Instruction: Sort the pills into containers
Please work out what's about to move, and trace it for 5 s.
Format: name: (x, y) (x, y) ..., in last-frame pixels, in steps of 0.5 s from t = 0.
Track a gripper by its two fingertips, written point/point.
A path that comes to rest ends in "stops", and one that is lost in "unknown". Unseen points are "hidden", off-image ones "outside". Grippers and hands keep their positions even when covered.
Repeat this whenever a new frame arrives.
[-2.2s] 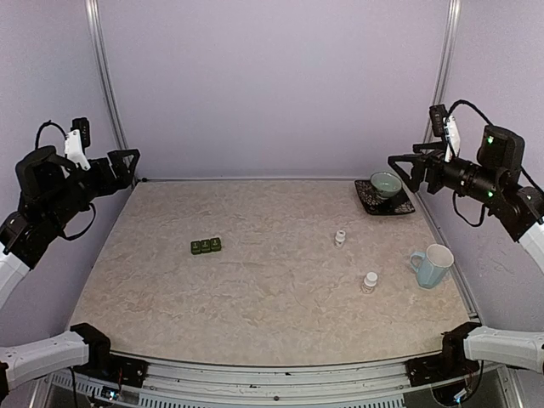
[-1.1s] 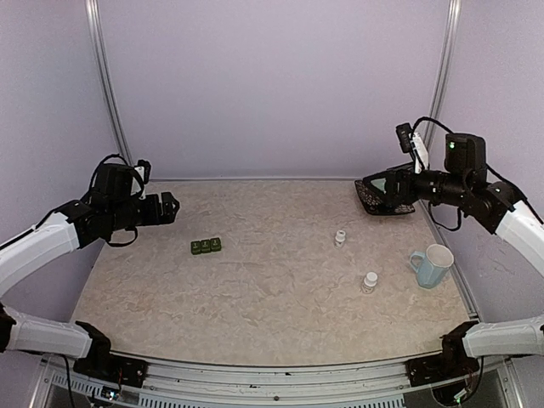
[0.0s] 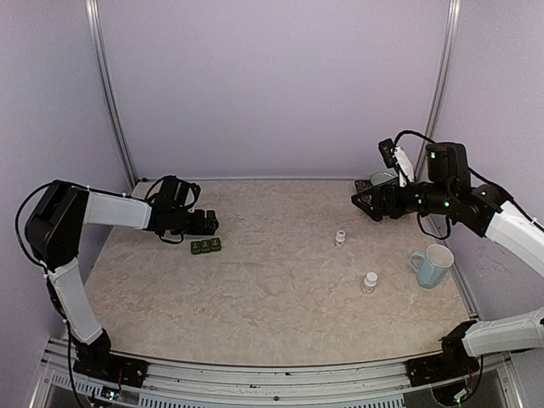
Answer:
green pill organizer: (206, 246) (206, 246) (206, 246) hidden hidden hidden (225, 243) (258, 243) (272, 252) (276, 255) (280, 258)
robot's left gripper: (190, 226)/(217, 225) (194, 235)/(220, 235) (196, 245)/(222, 245) (196, 247)/(221, 250) (197, 250)/(216, 253) (201, 253)/(214, 255) (218, 250)/(230, 253) (260, 253)/(269, 263) (265, 254)/(274, 268) (267, 253)/(276, 268) (271, 258)/(281, 273)
robot's right gripper: (353, 199)/(377, 189) (352, 200)/(377, 190) (351, 202)/(376, 192) (351, 202)/(376, 192) (351, 203)/(376, 193) (351, 203)/(375, 193) (346, 212)/(367, 201) (322, 239)/(336, 224) (307, 240)/(315, 230) (297, 245)/(303, 237) (293, 244)/(298, 240)

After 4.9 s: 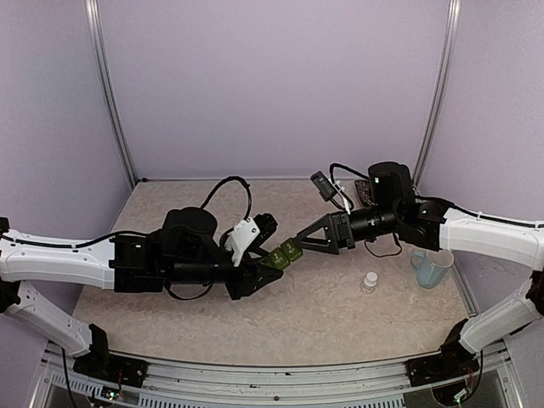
green pill organizer: (280, 258) (280, 260) (278, 260) (274, 262) (274, 263) (273, 262) (271, 260) (271, 257) (269, 257) (264, 258) (265, 261)
robot's left gripper: (271, 258)/(281, 274) (271, 261)/(281, 277) (267, 260)/(278, 276) (267, 262)/(278, 277) (260, 255)/(282, 287) (255, 255)/(276, 283) (258, 253)/(274, 275) (261, 258)/(274, 275) (260, 257)/(272, 271) (257, 261)/(267, 275) (249, 256)/(264, 272)
robot's right gripper: (294, 243)/(299, 238) (287, 248)/(292, 248) (284, 251)/(289, 252) (280, 260)/(284, 261) (281, 258)/(283, 259) (280, 257)/(283, 258) (276, 257)/(279, 258) (276, 255)/(279, 256) (275, 253)/(278, 253) (272, 255)/(276, 255) (271, 256)/(275, 256)

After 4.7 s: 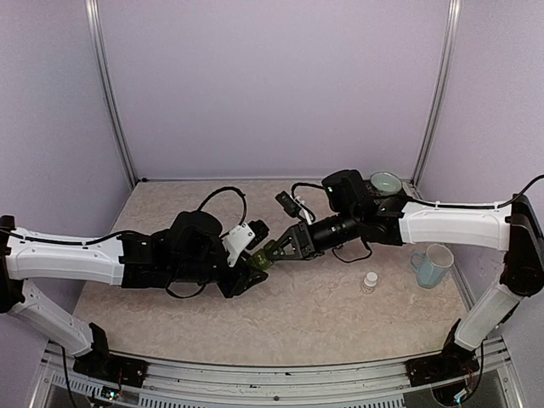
green pill organizer: (262, 258) (268, 264) (272, 267) (272, 267) (272, 267) (271, 263) (276, 264) stops
robot's left gripper: (255, 262)/(265, 275) (245, 243)/(265, 262) (251, 257)/(278, 285) (255, 261)/(278, 286) (260, 266)/(274, 281) (260, 267)/(271, 280) (257, 263)/(268, 275) (249, 249)/(273, 272) (251, 257)/(276, 283) (248, 257)/(273, 282) (238, 245)/(265, 267)
robot's right gripper: (270, 255)/(274, 255) (275, 263)/(280, 263) (278, 262)/(282, 262) (279, 262)/(284, 262) (279, 261)/(284, 261) (278, 259)/(283, 260) (277, 256)/(281, 256) (286, 261)/(290, 261) stops

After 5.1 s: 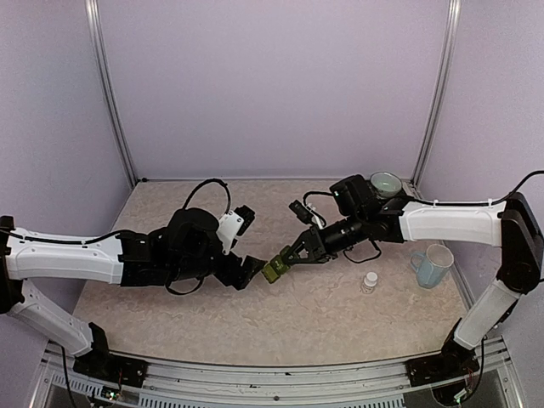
green pill organizer: (277, 266) (275, 266) (275, 267) (275, 268) (266, 259) (252, 247) (250, 244) (254, 243) (256, 243) (256, 243) hidden
robot's left gripper: (236, 243)/(263, 265) (230, 240)/(259, 260) (234, 245)/(262, 265) (226, 237)/(257, 256) (193, 228)/(228, 238) (189, 233)/(223, 241) (188, 235)/(222, 242) (187, 236)/(222, 243) (197, 238)/(231, 246) (248, 220)/(283, 231) (287, 224)/(319, 239)
robot's right gripper: (284, 261)/(288, 261) (284, 260)/(287, 260) (284, 261)/(287, 261) (285, 261)/(288, 261) (274, 254)/(277, 255) (258, 240)/(261, 241) (258, 239)/(265, 243) (265, 233)/(276, 237) (287, 214)/(309, 213) (327, 222)/(351, 218) (347, 242)/(370, 239)

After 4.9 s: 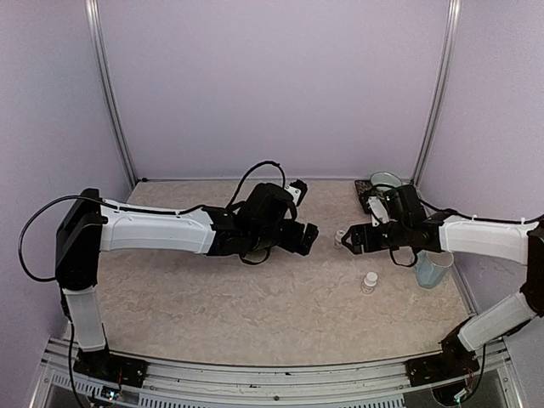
white pill bottle: (369, 282) (369, 282) (369, 282) (362, 281) (356, 281) (308, 286) (259, 292) (246, 294) stops
robot's left gripper: (284, 220)/(316, 235) (291, 231)/(323, 247) (271, 230)/(305, 245) (255, 230)/(289, 243) (252, 229)/(286, 241) (229, 233)/(264, 245) (199, 252)/(235, 259) (204, 266)/(239, 275) (196, 275)/(227, 277) (193, 272)/(224, 272) (193, 272)/(223, 272)
robot's right gripper: (343, 240)/(366, 237) (364, 274)/(386, 273) (366, 291)/(384, 290) (360, 289)/(375, 288) (345, 287)/(354, 284) (277, 292)/(283, 284) (259, 301)/(267, 288) (262, 304)/(273, 282) (263, 305)/(262, 278) (250, 300)/(246, 277) (249, 303)/(246, 289)

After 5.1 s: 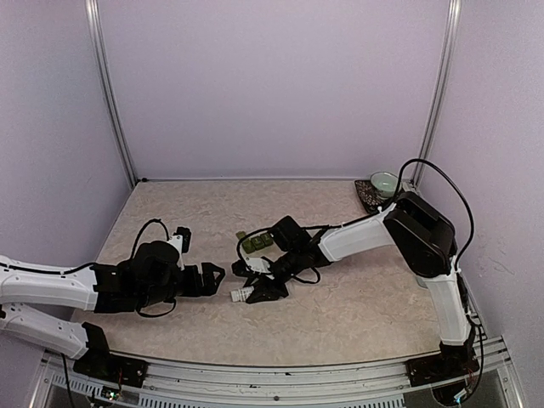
white pill bottle: (244, 294) (249, 289) (270, 257) (290, 254) (292, 254) (293, 252) (293, 236) (313, 225) (323, 218) (323, 213) (322, 210)
robot's left gripper: (193, 272)/(223, 271) (195, 270)/(225, 271) (232, 229)/(252, 259) (270, 229)/(276, 267) (283, 242)/(284, 264) (284, 243)/(285, 256) (283, 228)/(298, 243) (267, 176)/(288, 195) (306, 183)/(319, 201) (323, 186)/(330, 209) (326, 189)/(333, 214)
robot's right gripper: (248, 302)/(246, 291) (253, 300)/(251, 291) (276, 268)/(274, 257) (295, 264)/(289, 254) (298, 266)/(290, 256) (297, 264)/(290, 254) (291, 250)/(293, 238) (313, 241)/(315, 227) (323, 226)/(326, 212) (317, 226)/(321, 213) (319, 219)/(323, 207)

